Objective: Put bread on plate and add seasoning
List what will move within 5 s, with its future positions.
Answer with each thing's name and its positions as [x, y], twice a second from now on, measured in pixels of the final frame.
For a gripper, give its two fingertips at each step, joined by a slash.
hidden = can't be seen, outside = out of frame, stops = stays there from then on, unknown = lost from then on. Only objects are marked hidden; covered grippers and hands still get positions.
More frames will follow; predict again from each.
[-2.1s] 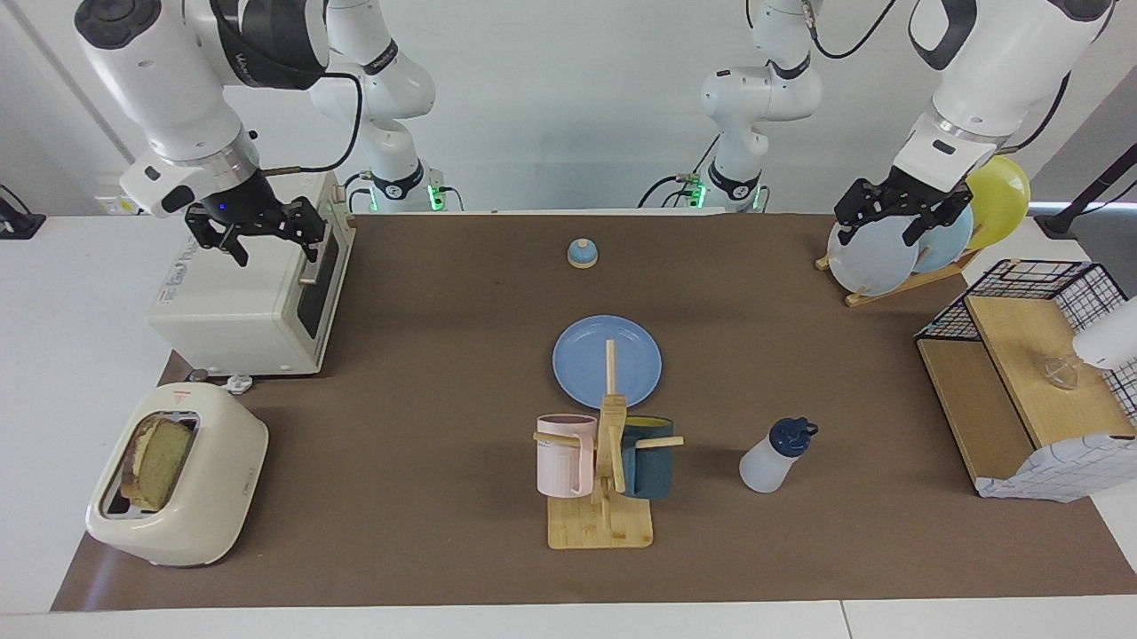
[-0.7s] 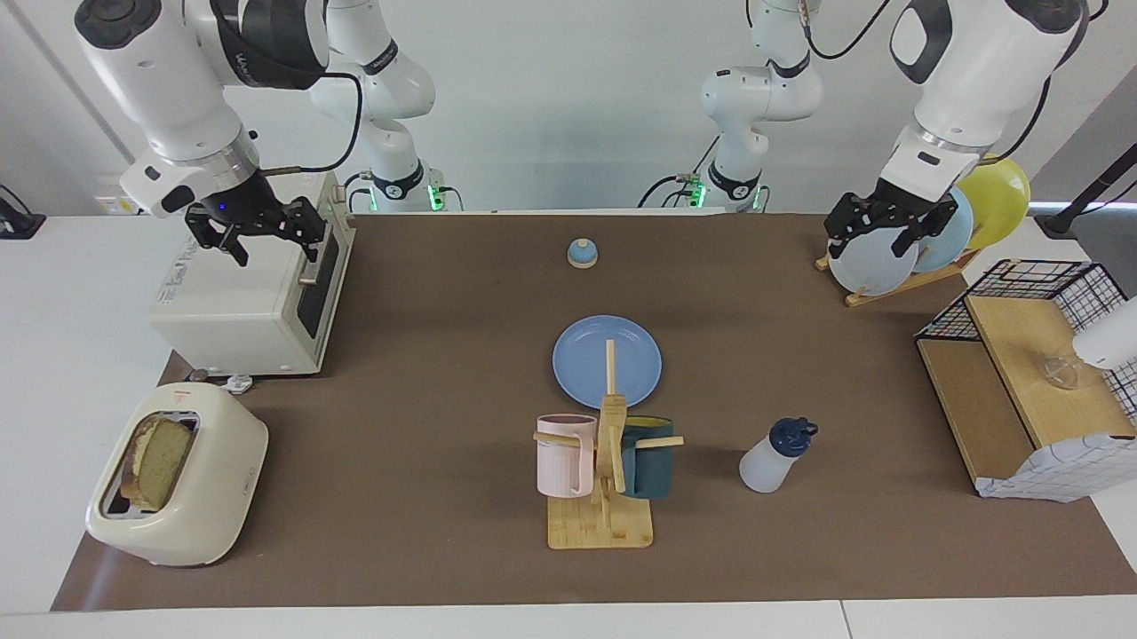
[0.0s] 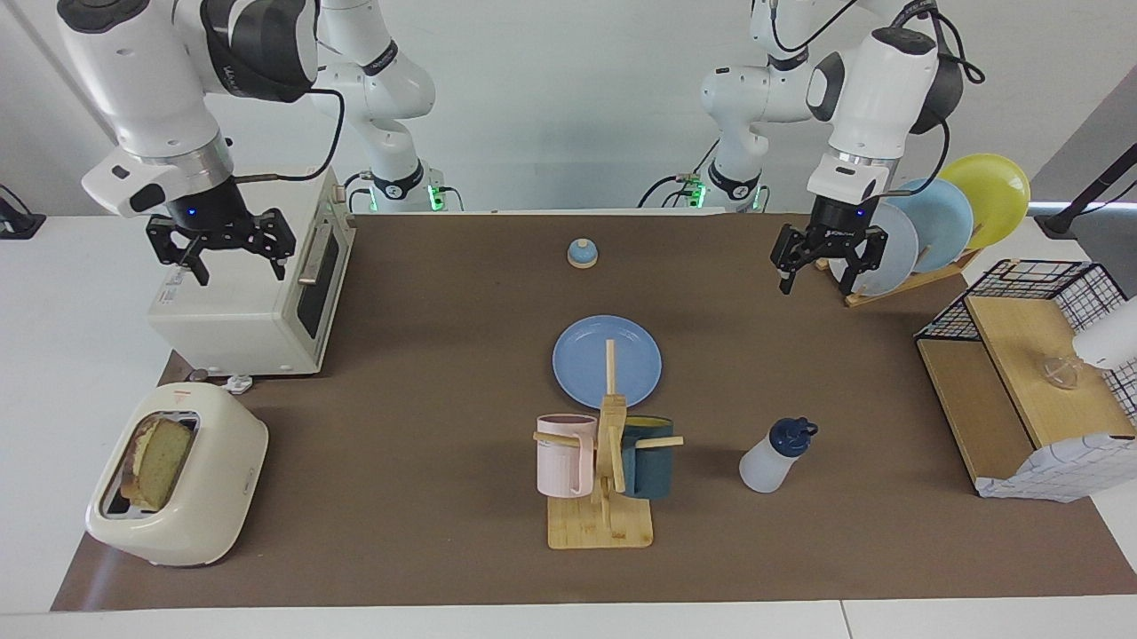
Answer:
bread slice: [158, 467] [158, 467] [158, 467] [158, 467] [159, 466] [173, 448] [237, 392] [370, 343] [505, 315] [593, 310] [612, 326]
robot's left gripper: [790, 291]/[845, 291] [760, 309]/[813, 312] [742, 338]/[792, 342] [728, 360]/[775, 364] [729, 371]/[777, 375] [729, 392]/[777, 396] [739, 411]/[788, 413] [751, 430]/[801, 430] [747, 442]/[800, 441] [749, 453]/[801, 452] [752, 456]/[805, 454]
robot's right gripper: [209, 281]/[280, 276] [127, 360]/[210, 355] [105, 431]/[187, 425] [103, 447]/[173, 442] [138, 451]/[154, 450] [142, 434]/[150, 433] [222, 355]/[228, 354] [367, 306]/[373, 304] [497, 288]/[501, 287] [598, 286]/[602, 285] [612, 303]/[615, 302]

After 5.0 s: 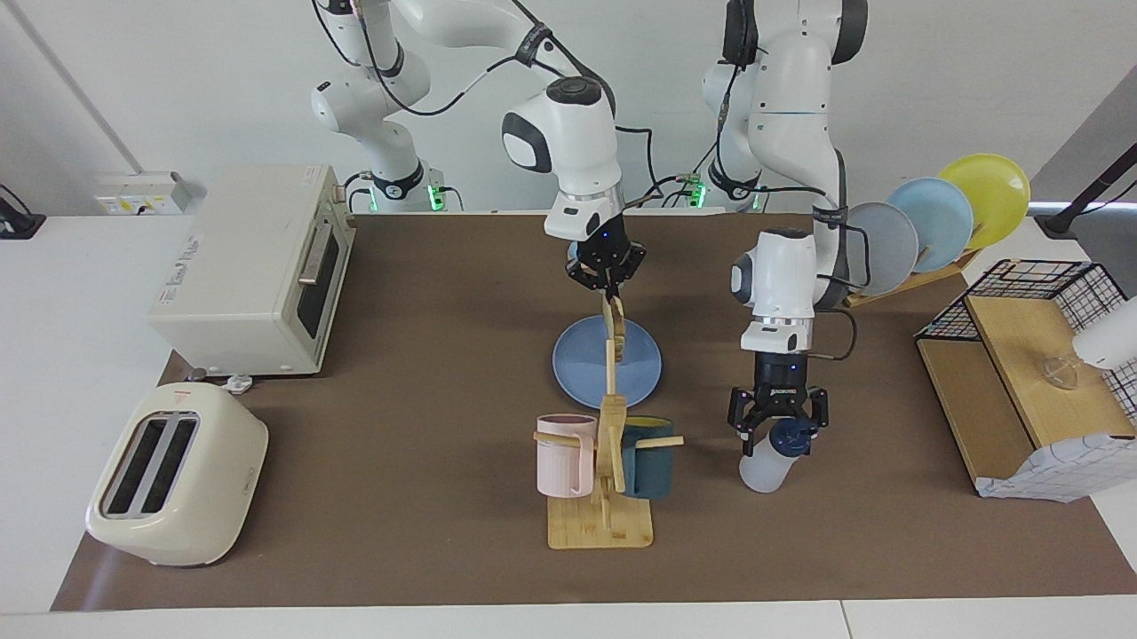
bread slice: [613, 327] [613, 341] [601, 343] [590, 343] [582, 350] [578, 351] [572, 355] stops
seasoning bottle with blue cap: [775, 456] [775, 456] [775, 456] [775, 456] [775, 457] [778, 459] [783, 462] [800, 467] [817, 450] [822, 379] [794, 268]
robot's left gripper: [752, 456]/[805, 454] [750, 461]/[802, 459] [750, 463]/[802, 462] [750, 465]/[802, 463] [751, 466]/[800, 464] [764, 472]/[792, 471] [774, 475]/[797, 474] [790, 482]/[815, 481] [801, 465]/[828, 465] [810, 393]/[840, 399] [773, 268]/[799, 282]
robot's right gripper: [613, 304]/[616, 303] [602, 322]/[606, 321] [580, 328]/[584, 328] [561, 337]/[565, 337] [555, 341]/[560, 340] [542, 341]/[569, 337] [526, 351]/[562, 346] [522, 347]/[574, 339] [529, 324]/[584, 316] [536, 292]/[594, 283] [549, 253]/[608, 244]

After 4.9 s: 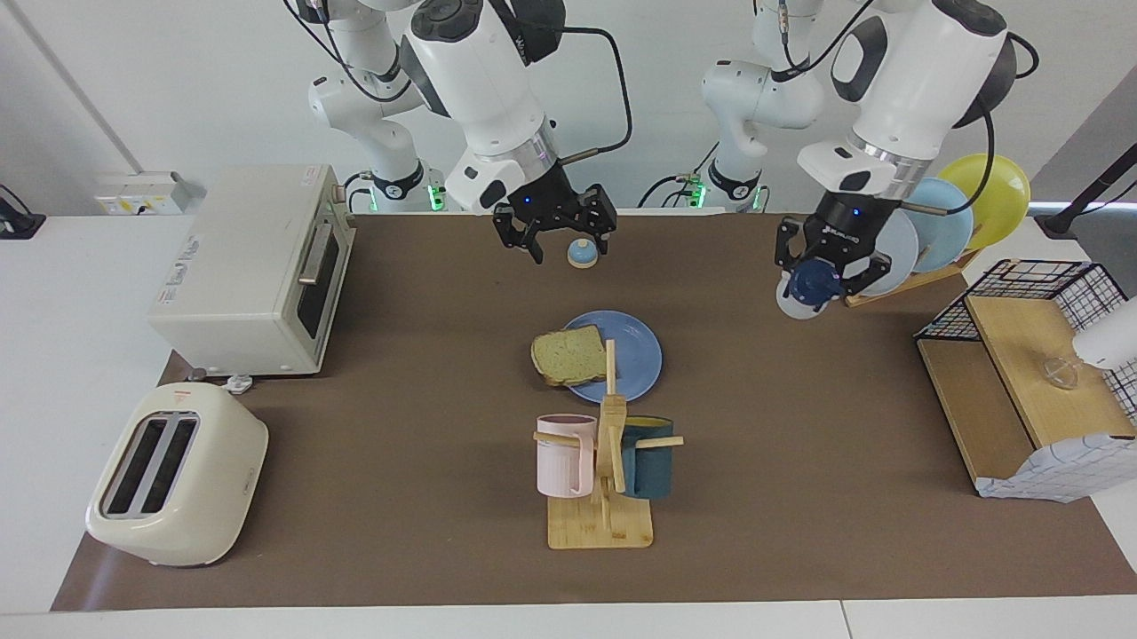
seasoning bottle with blue cap: [808, 288] [750, 212] [740, 214] stops
robot's left gripper: [790, 296]/[818, 308] [737, 217]/[756, 235] [733, 217]/[746, 236] [723, 219]/[733, 238] stops
robot's right gripper: [543, 261]/[602, 253] [567, 224]/[626, 215] [590, 181]/[646, 171] [646, 166]/[692, 151] [671, 186]/[708, 174] [671, 195]/[701, 185] [679, 202]/[706, 193] [684, 202]/[704, 195] [688, 200]/[706, 193] [692, 200]/[698, 198] [692, 200]/[696, 199]

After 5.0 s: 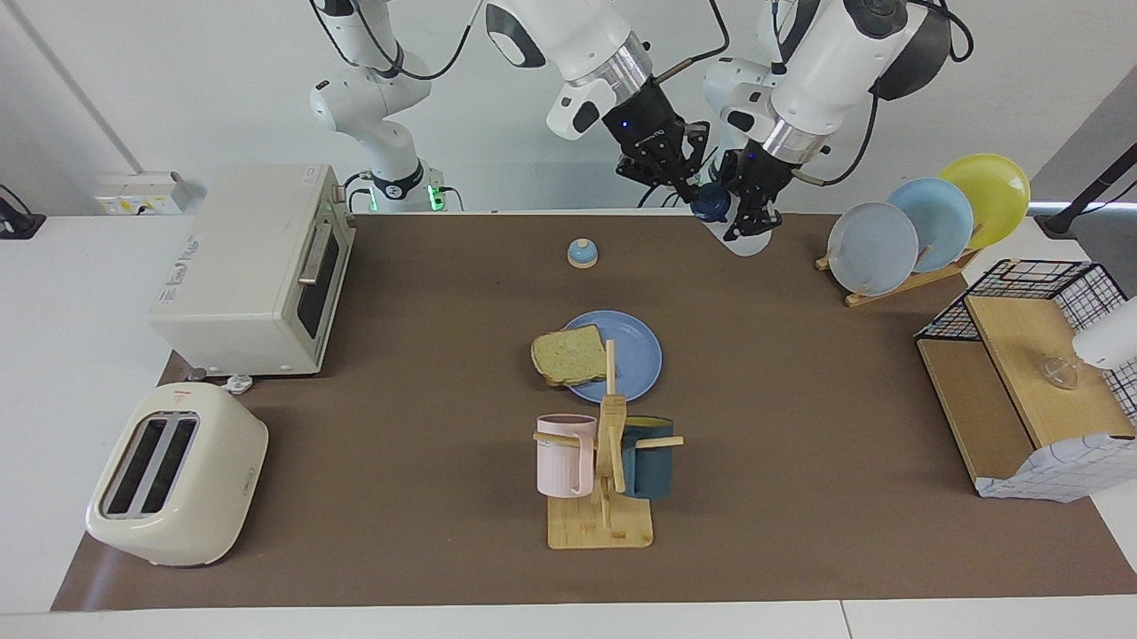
seasoning bottle with blue cap: [734, 217] [736, 217] [730, 218] [730, 218] [728, 218] [728, 218] [718, 219] [693, 224] [675, 239] [660, 254] [649, 269]
robot's left gripper: [721, 218]/[731, 238] [722, 219]/[732, 238] [720, 219]/[730, 238] [719, 219]/[729, 238] [719, 219]/[729, 239] [719, 219]/[729, 239] [712, 220]/[723, 237] [687, 224]/[697, 239] [674, 237]/[682, 251] [655, 260]/[659, 274] [647, 275]/[650, 288]
robot's right gripper: [692, 200]/[696, 199] [693, 202]/[695, 202] [679, 218]/[682, 217] [679, 218]/[684, 217] [642, 234]/[691, 220] [520, 273]/[582, 265] [379, 267]/[442, 268] [265, 233]/[331, 231] [259, 229]/[323, 229] [245, 235]/[309, 237] [245, 237]/[309, 239]

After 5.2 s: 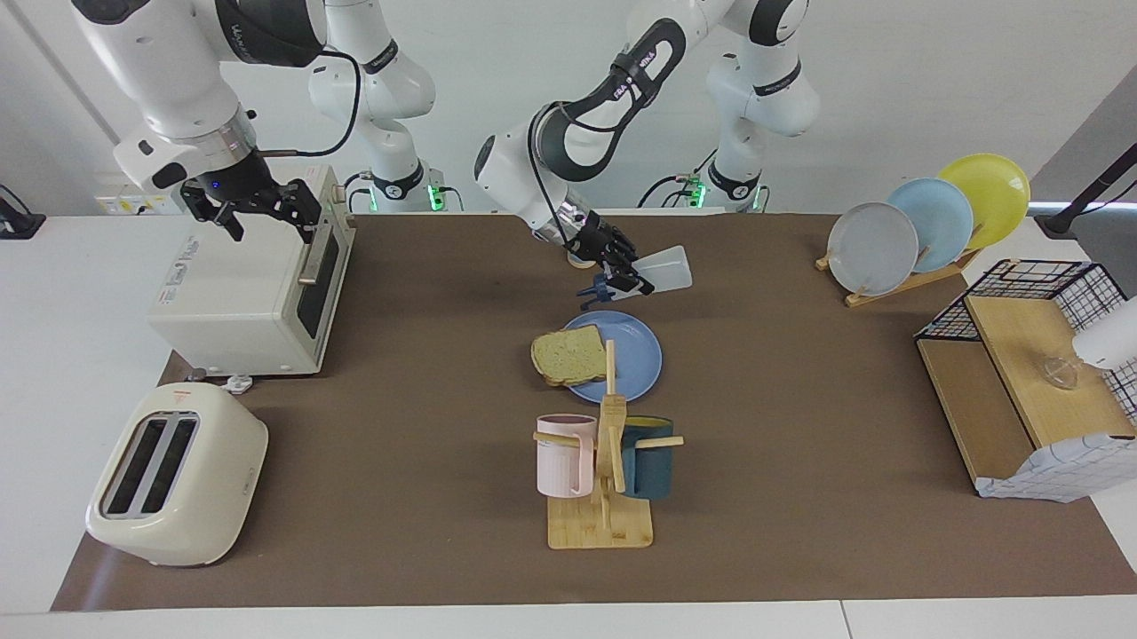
seasoning bottle with blue cap: [645, 275] [652, 273] [659, 278] [671, 292] [671, 290] [635, 265] [663, 279] [710, 312] [660, 289] [664, 288] [708, 306]
robot's left gripper: [649, 278]/[651, 292] [657, 276]/[659, 290] [664, 282]/[665, 296] [676, 297]/[676, 310] [687, 302]/[686, 315] [629, 260]/[624, 271] [660, 278]/[658, 289] [727, 325]/[729, 338] [664, 296]/[661, 308] [642, 278]/[638, 289] [714, 315]/[716, 328]

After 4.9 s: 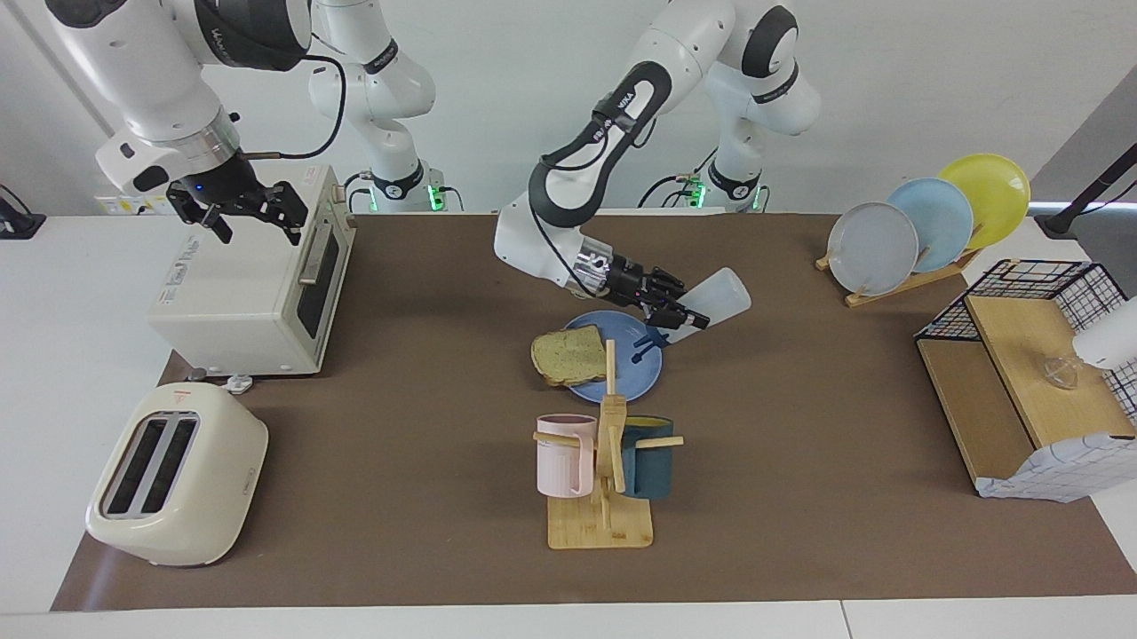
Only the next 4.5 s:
seasoning bottle with blue cap: [704, 305] [748, 316] [804, 293] [837, 292] [856, 311] [872, 332] [870, 346] [853, 354] [830, 362] [804, 376]
robot's left gripper: [706, 311]/[707, 324] [751, 321]/[758, 334] [808, 290]/[825, 301] [837, 294]/[862, 304] [845, 317]/[874, 327] [858, 342]/[888, 351] [854, 360]/[884, 365] [850, 368]/[880, 370] [819, 376]/[847, 378] [794, 389]/[820, 391]

